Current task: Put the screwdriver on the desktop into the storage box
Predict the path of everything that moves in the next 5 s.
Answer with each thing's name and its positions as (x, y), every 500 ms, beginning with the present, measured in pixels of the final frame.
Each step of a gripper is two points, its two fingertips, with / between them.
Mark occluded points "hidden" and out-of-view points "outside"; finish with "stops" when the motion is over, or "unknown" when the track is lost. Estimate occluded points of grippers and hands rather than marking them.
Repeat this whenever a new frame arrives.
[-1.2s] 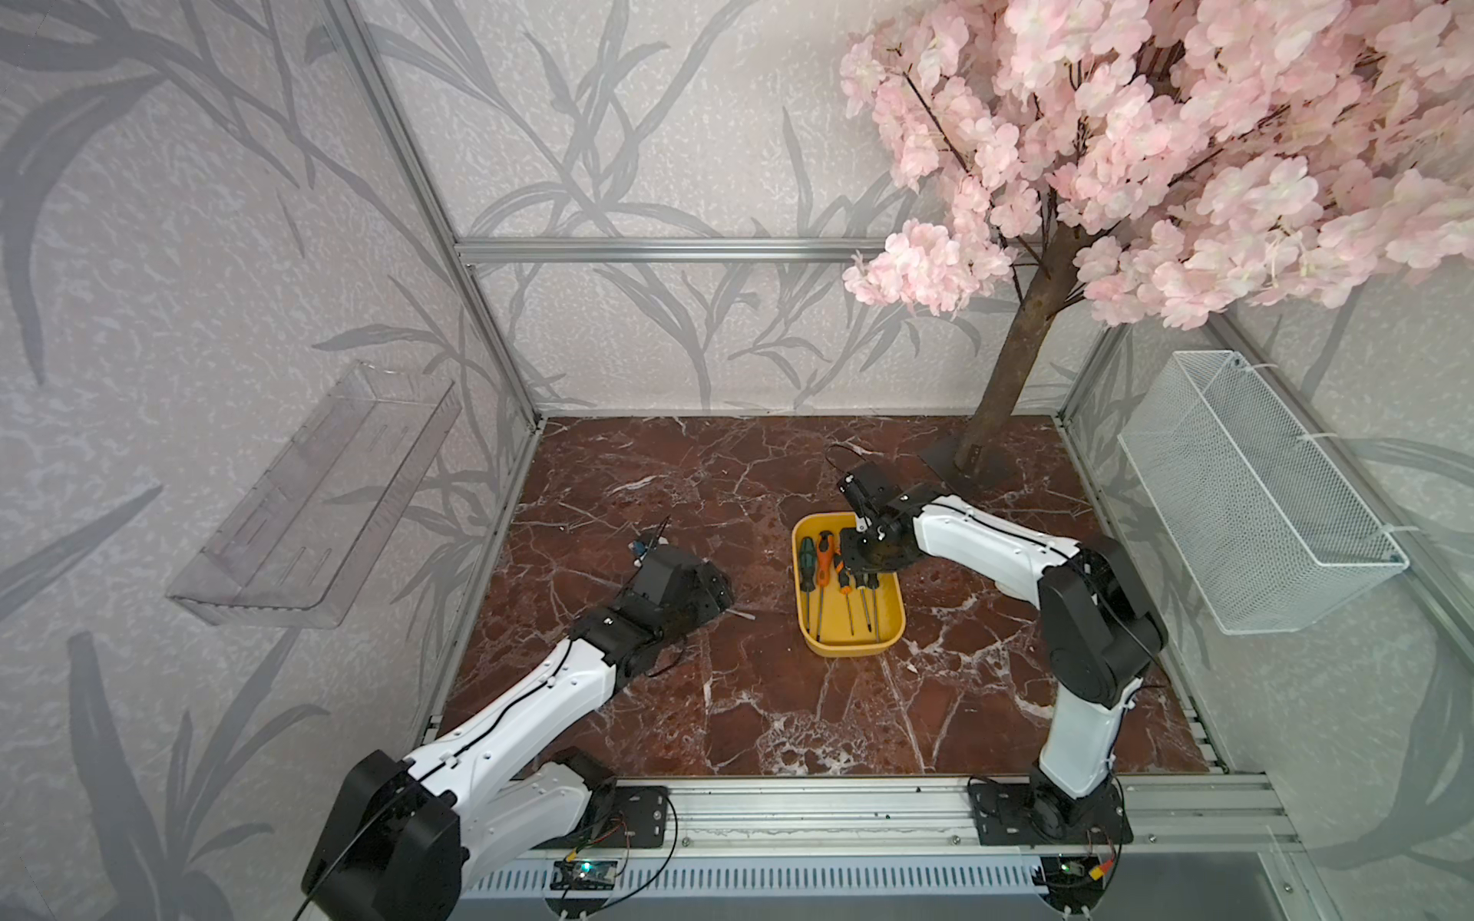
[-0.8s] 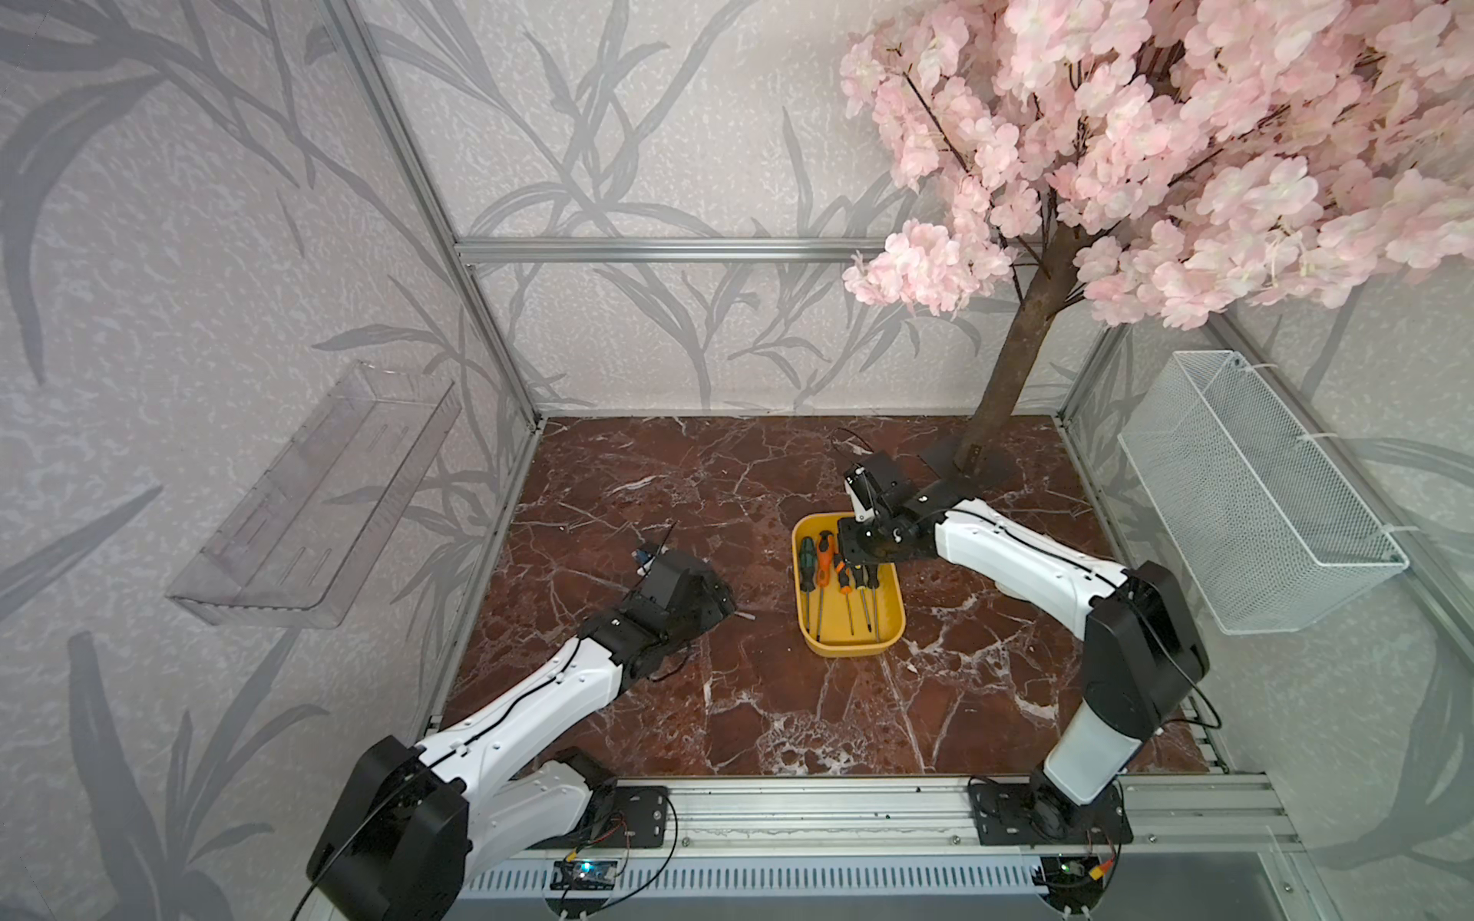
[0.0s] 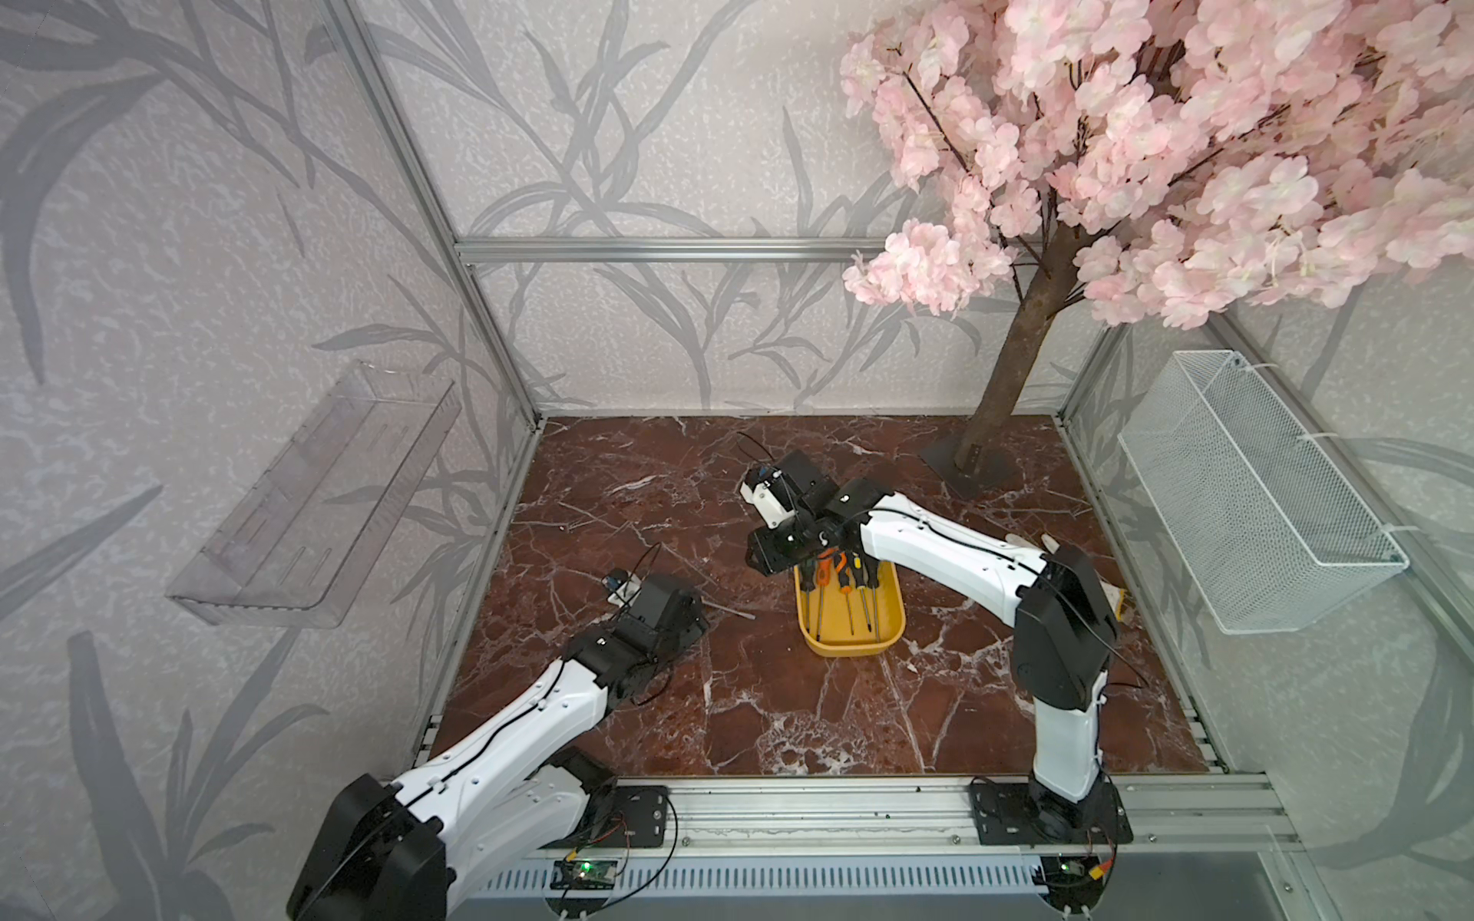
orange-handled screwdriver: (712, 603) (712, 603) (712, 603) (712, 603) (713, 603) (722, 596) (768, 566) (827, 547) (834, 592) stops
robot's left gripper: (664, 640)/(696, 611) (670, 626)/(696, 597) (682, 615)/(705, 587) (681, 616)/(699, 593) (698, 599)/(703, 591) (703, 588)/(709, 583) (762, 537)/(770, 534) (854, 541)/(862, 541) (833, 584)/(840, 584) (824, 571)/(848, 573) (786, 534)/(845, 534)
robot's right gripper: (747, 562)/(765, 555) (780, 586)/(799, 580) (791, 585)/(810, 579) (808, 582)/(827, 578) (825, 573)/(844, 571) (842, 568)/(862, 567) (904, 574)/(925, 576) (916, 575)/(937, 579) (915, 579)/(936, 582) (914, 582)/(935, 586) (894, 570)/(945, 579)

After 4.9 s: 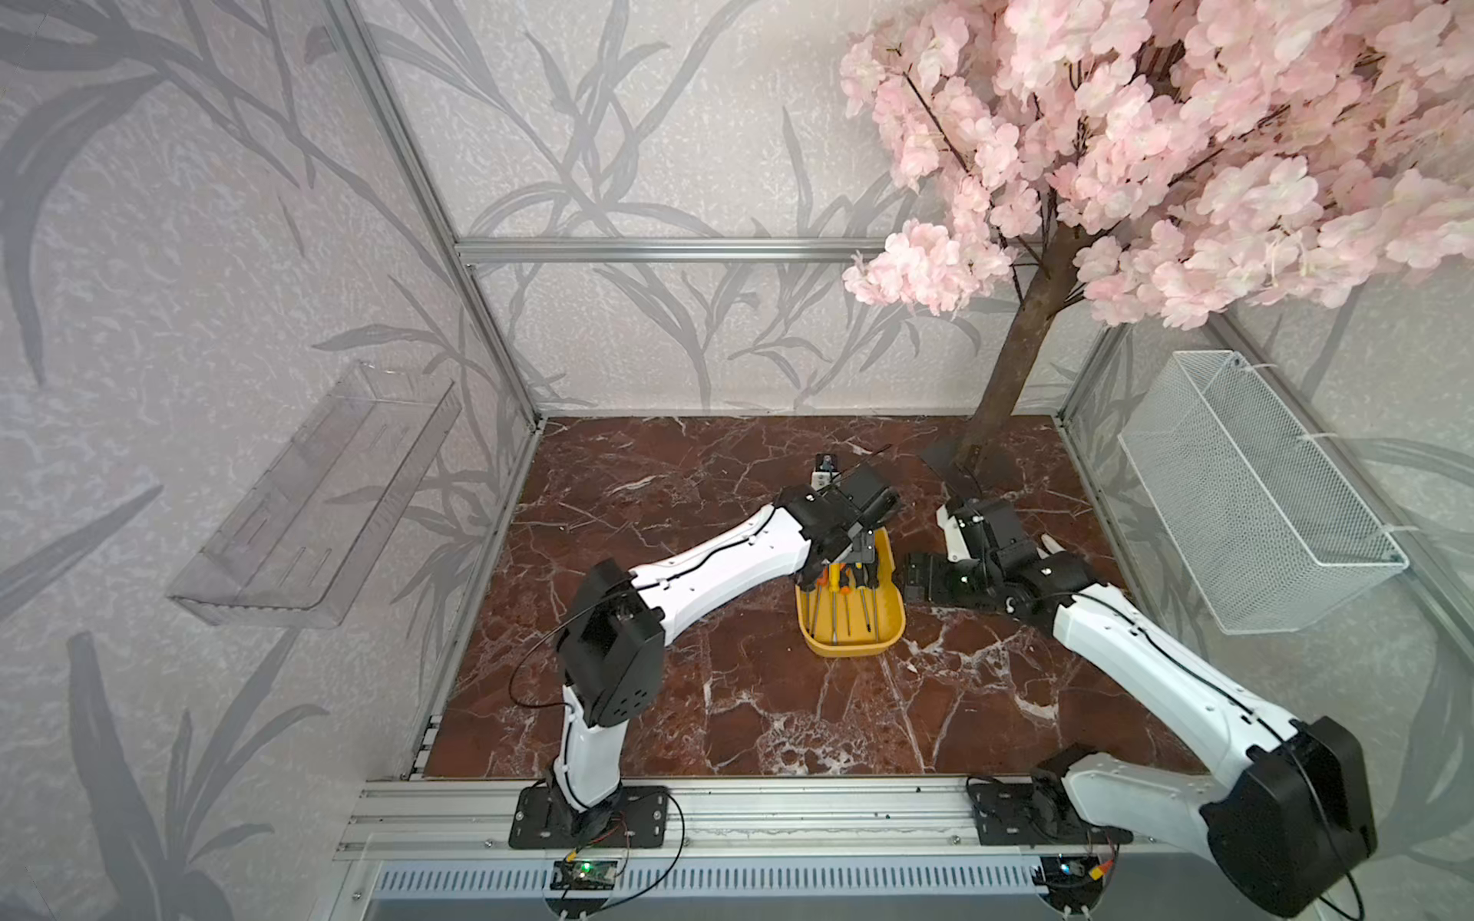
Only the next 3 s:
robot's left gripper: (794, 536)/(853, 536) (660, 525)/(720, 512) (573, 548)/(633, 526) (535, 572)/(592, 544) (548, 559)/(605, 536) (566, 547)/(624, 532) (567, 544)/(625, 530)
robot's right gripper: (895, 576)/(946, 585) (914, 517)/(971, 524) (966, 501)/(1028, 510) (998, 528)/(1059, 539) (984, 529)/(1042, 537) stops

